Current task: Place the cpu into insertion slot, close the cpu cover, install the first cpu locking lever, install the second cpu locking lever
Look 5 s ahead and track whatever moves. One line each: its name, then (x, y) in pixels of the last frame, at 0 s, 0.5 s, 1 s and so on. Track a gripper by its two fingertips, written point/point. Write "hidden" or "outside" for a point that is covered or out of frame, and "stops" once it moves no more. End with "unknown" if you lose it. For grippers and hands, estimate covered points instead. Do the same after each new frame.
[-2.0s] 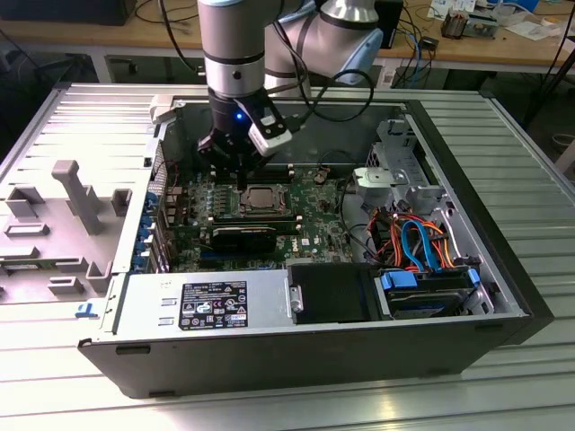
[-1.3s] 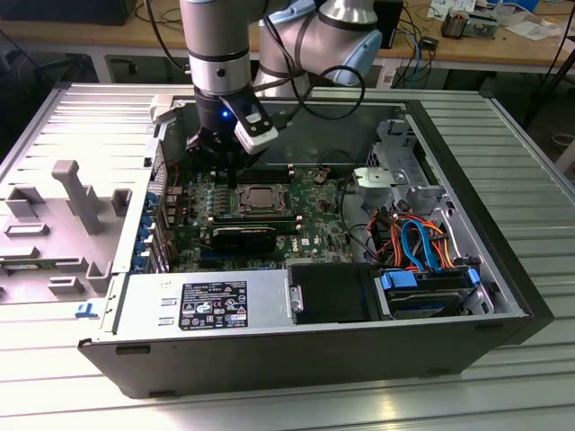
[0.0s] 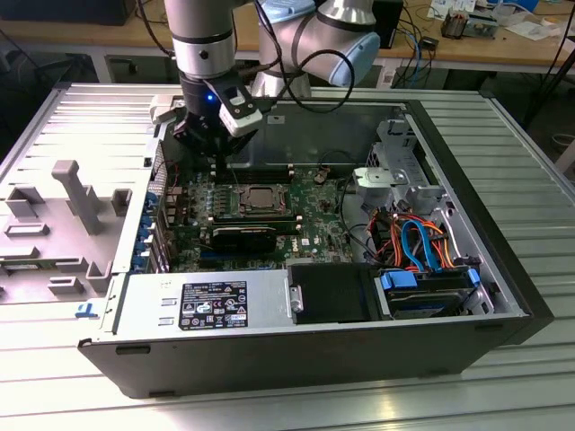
first metal cpu locking lever: (234, 177) (234, 177) (235, 177) (236, 176) (237, 175) (242, 175) (247, 175) (251, 175) stops
gripper: (222, 171)/(221, 171) (221, 165)/(221, 165) (221, 161)/(221, 161) (222, 160)/(222, 160) (229, 160)/(229, 160) (234, 161)/(234, 161) (236, 163)/(236, 163) (239, 167)/(239, 167) (243, 171)/(243, 171) (247, 174)/(247, 174) (249, 176)/(249, 176)

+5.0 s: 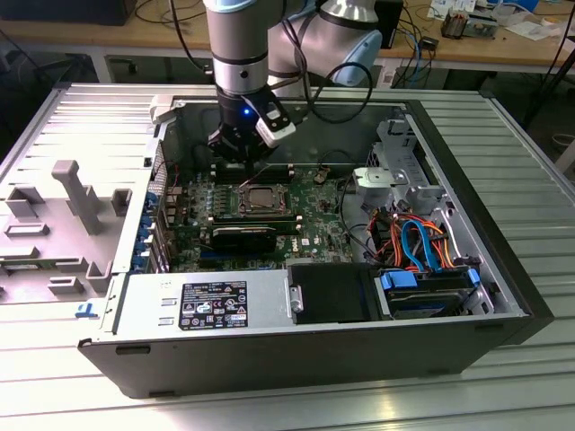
gripper: (249, 176)/(249, 176) (252, 178)/(251, 178) (257, 179)/(257, 179) (261, 181)/(261, 181) (264, 182)/(264, 182) (267, 184)/(266, 184) (270, 185)/(269, 185) (271, 186)/(270, 186) (271, 184)/(271, 185) (265, 181)/(265, 181) (257, 181)/(257, 181)

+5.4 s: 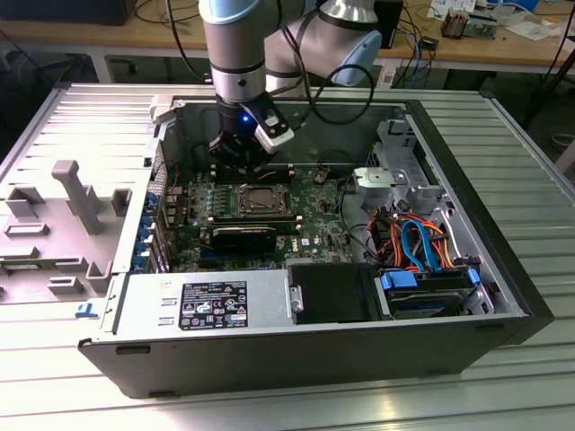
gripper: (250, 180)/(250, 181) (248, 180)/(248, 180) (248, 179)/(248, 179) (249, 181)/(249, 181) (254, 182)/(253, 182) (258, 183)/(258, 183) (263, 184)/(263, 184) (269, 184)/(268, 184) (269, 183)/(269, 183) (269, 177)/(269, 177) (270, 184)/(270, 184)

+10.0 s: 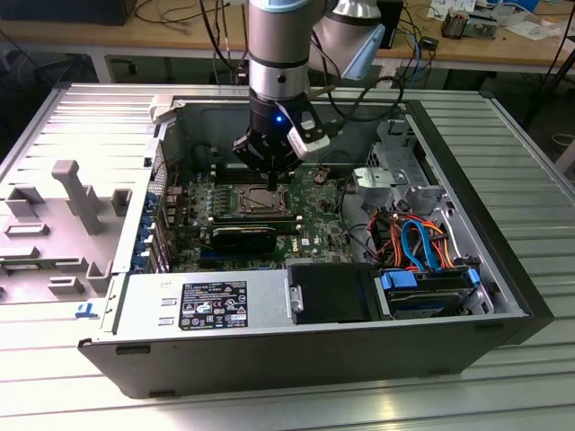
gripper: (271, 186)/(271, 186) (273, 201)/(273, 201) (274, 205)/(274, 205) (274, 205)/(273, 205) (273, 209)/(272, 209) (265, 208)/(265, 208) (260, 210)/(259, 210) (252, 211)/(252, 211) (240, 213)/(240, 213) (233, 215)/(233, 215) (233, 215)/(232, 215)

